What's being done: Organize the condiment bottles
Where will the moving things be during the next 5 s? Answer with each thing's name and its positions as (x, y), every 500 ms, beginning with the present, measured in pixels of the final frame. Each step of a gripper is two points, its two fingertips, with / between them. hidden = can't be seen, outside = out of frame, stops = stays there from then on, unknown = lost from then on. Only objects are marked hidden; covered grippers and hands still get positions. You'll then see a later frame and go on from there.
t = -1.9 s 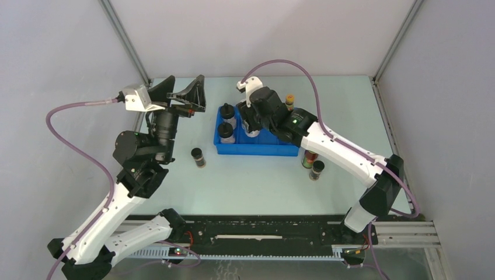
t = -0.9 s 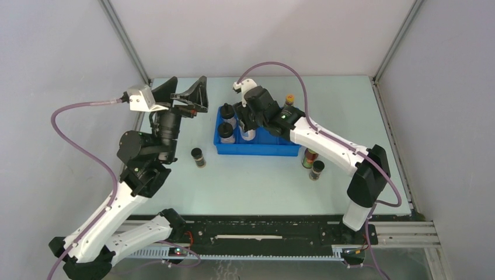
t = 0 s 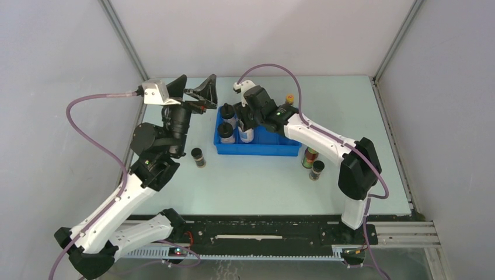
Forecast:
robot's left gripper: (185, 75)/(212, 74) (186, 75)/(213, 74) (186, 74)/(214, 74) (187, 75)/(214, 75) (187, 75)/(214, 75) (187, 75)/(214, 75) (187, 76)/(214, 76) (187, 79)/(213, 78) (185, 93)/(209, 92) (200, 113)/(222, 113) (198, 119)/(220, 118)
robot's right gripper: (240, 123)/(252, 116) (240, 123)/(251, 117) (241, 123)/(252, 117) (241, 124)/(252, 118) (241, 125)/(252, 120) (241, 125)/(252, 120) (238, 125)/(254, 118) (238, 122)/(255, 114) (245, 102)/(264, 93) (281, 124)/(302, 118) (300, 142)/(323, 140)

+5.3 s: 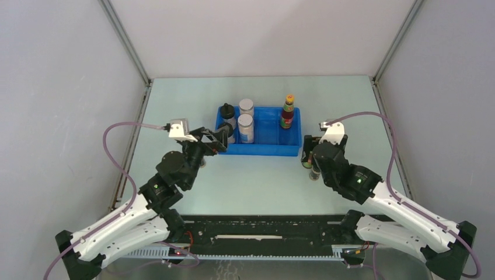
sauce bottle with yellow cap: (311, 154) (311, 154) (311, 154) (311, 154) (311, 154) (311, 154) (312, 154) (312, 154) (313, 151) (313, 144) (311, 130)
robot's right gripper: (305, 145)/(328, 145) (307, 142)/(329, 144) (307, 140)/(328, 143) (308, 138)/(327, 141) (308, 138)/(326, 141) (309, 139)/(324, 141) (313, 138)/(322, 139) (313, 138)/(322, 139) (314, 136)/(323, 136) (313, 129)/(322, 130) (310, 114)/(319, 114)

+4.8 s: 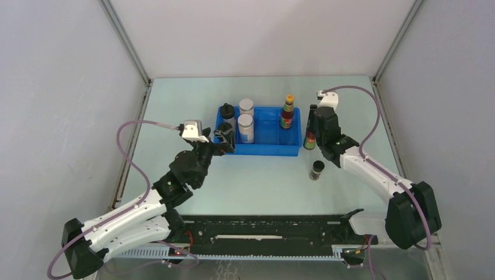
sauce bottle with yellow cap: (312, 134) (309, 122) (308, 118) stops
robot's left gripper: (210, 128)/(233, 128) (213, 124)/(236, 125) (214, 123)/(237, 124) (214, 122)/(237, 124) (214, 122)/(237, 124) (213, 122)/(236, 124) (211, 127)/(232, 127) (213, 138)/(232, 136) stops
robot's right gripper: (312, 117)/(321, 118) (308, 105)/(317, 105) (307, 101)/(316, 101) (308, 101)/(316, 101) (308, 101)/(319, 101) (307, 97)/(321, 99) (308, 103)/(324, 106) (314, 143)/(331, 149) (316, 160)/(331, 167) (311, 163)/(327, 170) (313, 163)/(327, 169)

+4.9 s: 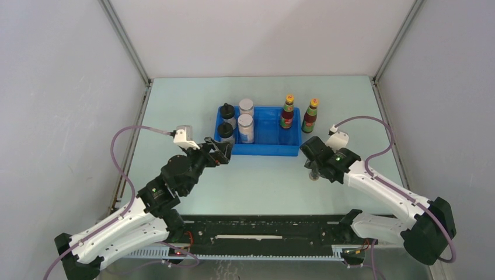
small spice jar with black cap: (316, 170) (316, 170) (316, 169) (316, 166) (312, 157) (306, 143) (287, 126) (270, 119) (267, 116) stops
robot's right gripper: (312, 163)/(327, 169) (315, 161)/(324, 166) (314, 161)/(324, 165) (315, 159)/(325, 163) (311, 149)/(321, 153) (303, 136)/(314, 138) (282, 118)/(294, 119) (265, 112)/(275, 111) stops

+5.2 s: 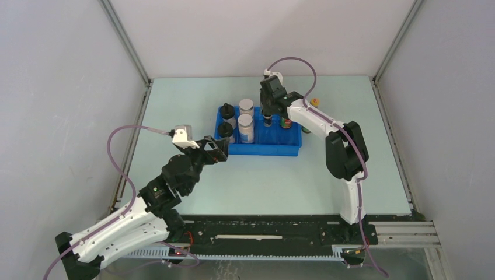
robot's left gripper: (206, 139)/(227, 137) (206, 139)/(227, 137) (206, 139)/(227, 137) (206, 139)/(227, 137) (206, 139)/(227, 137) (206, 139)/(227, 137) (207, 139)/(228, 138) (207, 140)/(228, 138) (207, 140)/(228, 138) (206, 140)/(228, 138) (195, 145)/(217, 140)
robot's right gripper: (264, 110)/(273, 109) (264, 110)/(273, 109) (264, 109)/(273, 109) (265, 109)/(275, 109) (266, 111)/(275, 111) (266, 111)/(275, 111) (265, 110)/(274, 110) (264, 110)/(276, 110) (263, 110)/(276, 110) (260, 98)/(274, 98) (271, 95)/(287, 94)

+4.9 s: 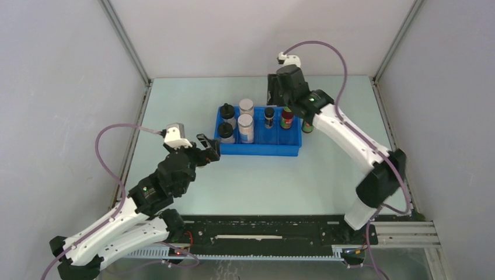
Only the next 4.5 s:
robot's left gripper: (196, 143)/(219, 139) (193, 158)/(216, 152) (187, 160)/(209, 152) (176, 148)/(198, 140) (161, 131)/(185, 131) (160, 133)/(184, 140) (164, 133)/(187, 143) (167, 132)/(189, 144) stops
robot's right gripper: (268, 96)/(284, 95) (282, 111)/(299, 110) (285, 112)/(302, 112) (266, 126)/(282, 120) (222, 160)/(231, 146) (199, 167)/(207, 150) (188, 162)/(197, 146) (190, 154)/(200, 138) (193, 157)/(202, 142) (193, 159)/(202, 145)

